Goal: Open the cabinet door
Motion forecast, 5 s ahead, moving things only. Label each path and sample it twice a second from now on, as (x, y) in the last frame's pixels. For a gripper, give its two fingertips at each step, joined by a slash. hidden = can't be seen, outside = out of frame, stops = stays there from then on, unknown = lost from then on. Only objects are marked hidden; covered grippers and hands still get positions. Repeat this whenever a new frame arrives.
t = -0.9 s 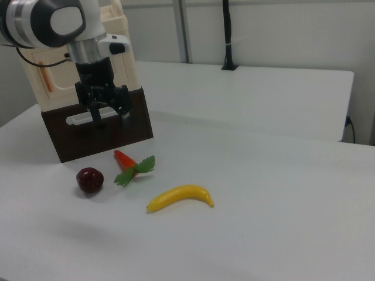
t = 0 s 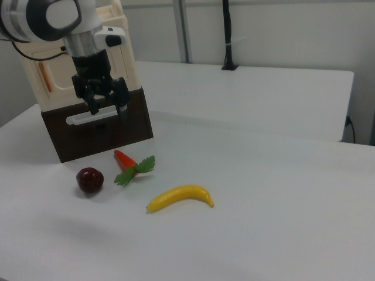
gripper: (123, 118)/(97, 114) (107, 96)/(80, 93) (84, 76)/(54, 78) (63, 68)/(33, 74) (57, 66)/(29, 73) (52, 74)/(33, 79) (49, 78)/(41, 80) (48, 78)/(44, 80) (48, 78)/(44, 80) (48, 79)/(44, 80) (49, 82)/(45, 83)

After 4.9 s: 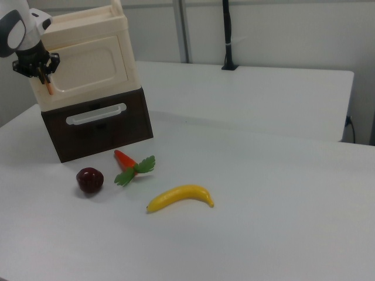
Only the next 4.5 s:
cream cabinet door with orange handle: (82, 69) (83, 70) (84, 71) (84, 71) (85, 71) (101, 73) (117, 75) (134, 71) (144, 68) (144, 68)
gripper: (49, 81)/(45, 82) (62, 85)/(46, 88) (72, 63)/(44, 65) (47, 50)/(16, 50) (39, 56)/(9, 57) (58, 65)/(30, 65) (88, 68)/(61, 66) (120, 75)/(93, 71) (125, 111)/(100, 108) (122, 131)/(98, 127)

